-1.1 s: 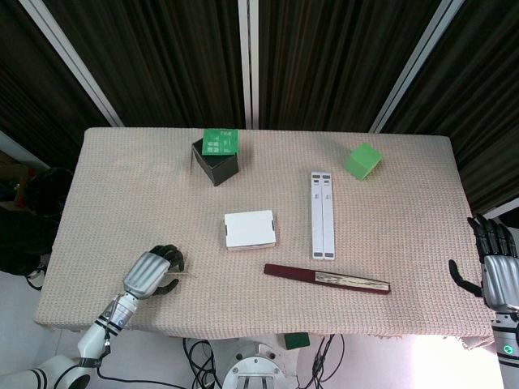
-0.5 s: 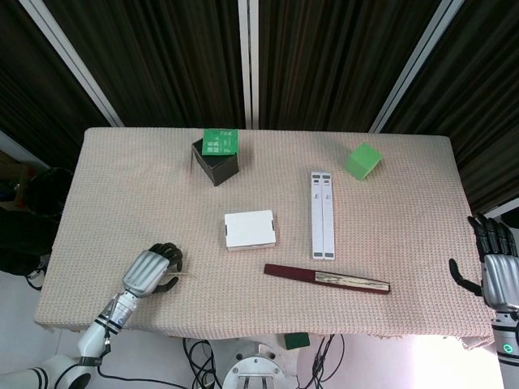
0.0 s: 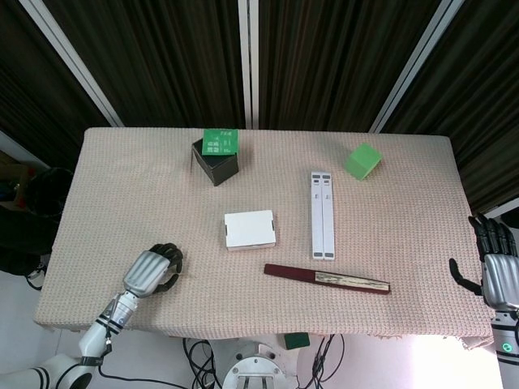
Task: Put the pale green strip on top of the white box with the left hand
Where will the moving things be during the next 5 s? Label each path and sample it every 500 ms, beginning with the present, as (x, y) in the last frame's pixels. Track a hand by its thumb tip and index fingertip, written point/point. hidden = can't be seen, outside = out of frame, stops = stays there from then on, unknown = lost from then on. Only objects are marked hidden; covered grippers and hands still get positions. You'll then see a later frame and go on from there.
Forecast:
pale green strip: (181, 274) (182, 271) (212, 250) (236, 237) (244, 230) (246, 228) stops
left robot hand: (177, 275)/(178, 271) (174, 268)/(175, 265) (205, 245)/(207, 242) (229, 232)/(231, 229) (237, 226)/(239, 222) (239, 224)/(242, 219) (241, 223)/(249, 212) (234, 245)/(245, 215) (230, 273)/(243, 221) (245, 273)/(258, 222) (249, 269)/(262, 220)
right robot hand: (452, 259)/(470, 217) (453, 259)/(472, 216) (455, 255)/(476, 212) (457, 253)/(479, 210) (458, 251)/(481, 209) (460, 251)/(483, 209) (460, 251)/(483, 209) (453, 251)/(473, 208) (445, 251)/(462, 208) (448, 250)/(467, 207) (452, 249)/(473, 206)

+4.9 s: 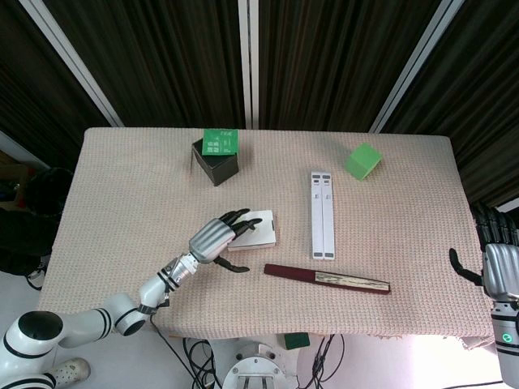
right robot hand: (452, 249)/(472, 206) (454, 250)/(475, 206) (454, 248)/(476, 206) (455, 248)/(476, 206) (455, 249)/(477, 207) (458, 249)/(482, 207) stops

